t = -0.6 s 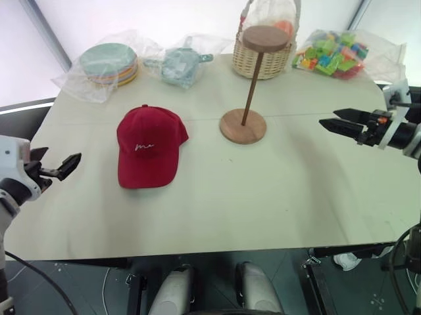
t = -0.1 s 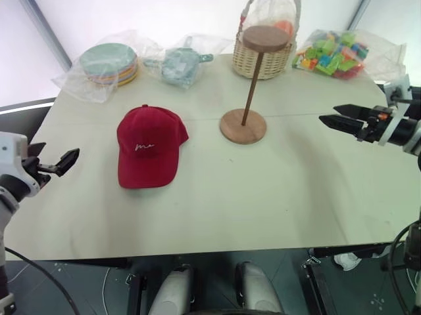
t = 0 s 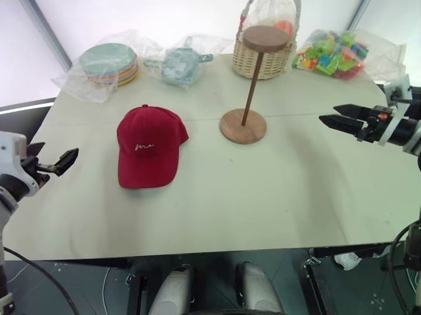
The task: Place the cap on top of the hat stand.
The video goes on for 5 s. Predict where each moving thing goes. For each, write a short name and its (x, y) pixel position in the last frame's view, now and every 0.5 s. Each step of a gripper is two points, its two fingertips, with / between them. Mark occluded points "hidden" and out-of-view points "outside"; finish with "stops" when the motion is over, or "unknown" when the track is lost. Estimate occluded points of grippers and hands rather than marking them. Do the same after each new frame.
red baseball cap: (151, 146) (151, 146) (151, 146) (151, 146) (151, 146) (151, 146) (152, 146) (158, 139) (155, 104) (148, 1) (258, 3)
left gripper: (45, 142)/(78, 148) (50, 139)/(79, 149) (54, 136)/(80, 150) (60, 135)/(85, 152) (68, 141)/(92, 161) (100, 156)/(114, 188) (129, 165)/(134, 194) (143, 154)/(145, 174) (142, 118)/(141, 126) (137, 3)/(140, 12) (243, 8)/(245, 14)
right gripper: (333, 108)/(319, 117) (333, 107)/(319, 116) (334, 106)/(320, 116) (321, 106)/(316, 117) (313, 100)/(315, 117) (311, 109)/(311, 127) (314, 107)/(312, 124) (315, 104)/(311, 121) (322, 97)/(316, 114) (357, 70)/(345, 86) (383, 62)/(368, 76)

